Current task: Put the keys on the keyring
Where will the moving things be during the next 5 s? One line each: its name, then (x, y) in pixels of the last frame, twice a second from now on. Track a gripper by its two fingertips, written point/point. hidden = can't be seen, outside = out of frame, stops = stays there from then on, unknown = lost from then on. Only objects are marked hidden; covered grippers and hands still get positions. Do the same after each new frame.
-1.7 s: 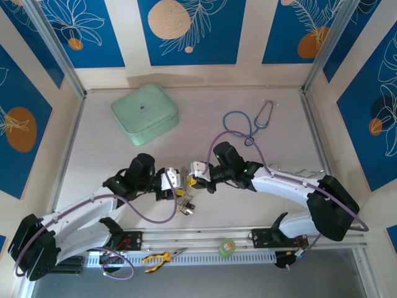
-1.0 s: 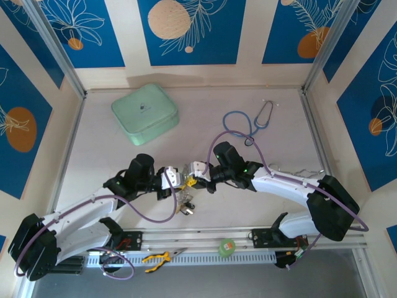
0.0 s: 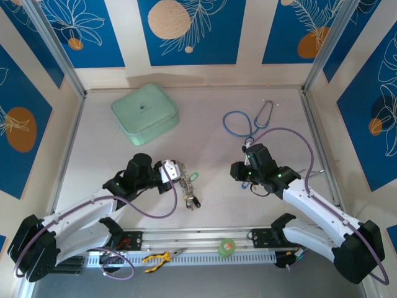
key with blue tag: (247, 184) (248, 185) (249, 185) (249, 186) (250, 186) (249, 187) (247, 186) (237, 186) (227, 187) stops
robot's right gripper: (233, 169)/(237, 169) (247, 180)/(255, 183) (248, 174)/(256, 178) (237, 177)/(243, 179) (240, 179)/(248, 180) (242, 182)/(248, 182) (246, 181)/(247, 181) (228, 178)/(228, 178) (225, 182)/(234, 183) (222, 179)/(231, 179) (223, 181)/(229, 181)

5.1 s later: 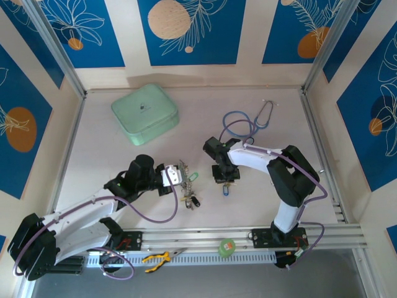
robot's right gripper: (224, 181)/(227, 181) (224, 178)/(232, 179) (225, 184)/(232, 189) (223, 183)/(229, 187) (224, 185)/(228, 188) (225, 185)/(227, 186) (226, 185)/(227, 186) (225, 181)/(225, 181) (217, 184)/(217, 184) (218, 186)/(218, 186) (216, 186)/(221, 185)

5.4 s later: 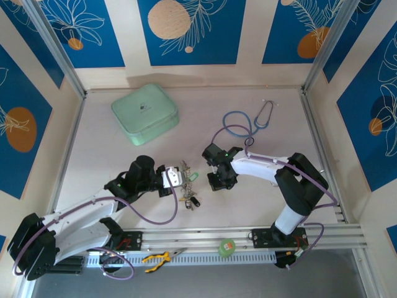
robot's right gripper: (217, 187)/(220, 186) (217, 188)/(220, 187) (220, 186)/(220, 186) (216, 178)/(216, 178) (224, 177)/(224, 177) (216, 177)/(218, 175) (216, 177)/(218, 176) (218, 172)/(218, 172) (205, 179)/(205, 179) (195, 179)/(195, 179) (199, 175)/(199, 175)

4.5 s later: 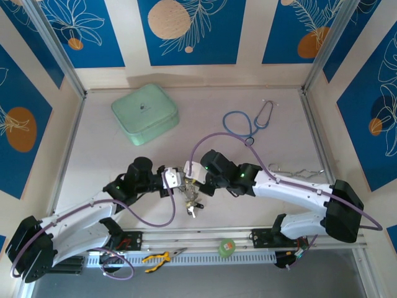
robot's right gripper: (195, 179)/(195, 179) (200, 175)/(200, 174) (217, 174)/(217, 174) (221, 178)/(221, 178) (219, 179)/(223, 178) (219, 179)/(221, 178) (221, 179)/(221, 179) (215, 172)/(215, 172) (202, 184)/(202, 184) (193, 184)/(193, 184) (193, 181)/(193, 181)

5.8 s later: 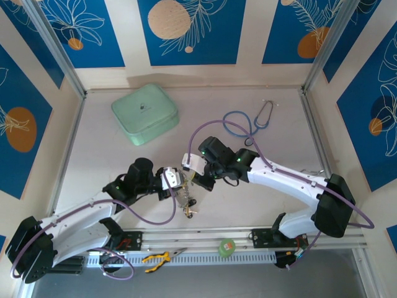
key with blue tag: (191, 182) (190, 188) (190, 185) (191, 184) (193, 182) (194, 181) (195, 181) (201, 185) (205, 188) stops
robot's right gripper: (194, 179)/(194, 178) (193, 184)/(193, 184) (191, 181)/(191, 181) (192, 179)/(192, 179) (193, 180)/(193, 180) (193, 179)/(193, 179) (192, 178)/(192, 178) (202, 182)/(202, 182) (211, 185)/(211, 185) (211, 183)/(211, 183) (209, 181)/(212, 180)

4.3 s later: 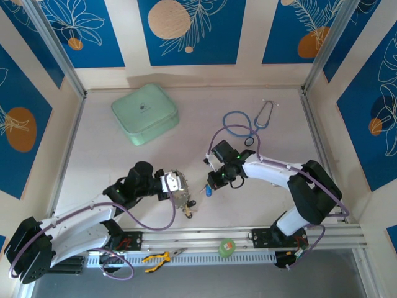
key with blue tag: (207, 189) (207, 188) (207, 187) (207, 187) (207, 187) (207, 187) (206, 187) (203, 182) (199, 176) (194, 179) (190, 182)
robot's right gripper: (212, 184)/(212, 184) (209, 181)/(211, 181) (209, 181)/(212, 180) (212, 176)/(218, 176) (209, 180)/(213, 180) (210, 180)/(213, 180) (210, 180)/(212, 180) (209, 175)/(209, 175) (198, 172)/(198, 172) (195, 171)/(195, 171) (191, 172)/(191, 172)

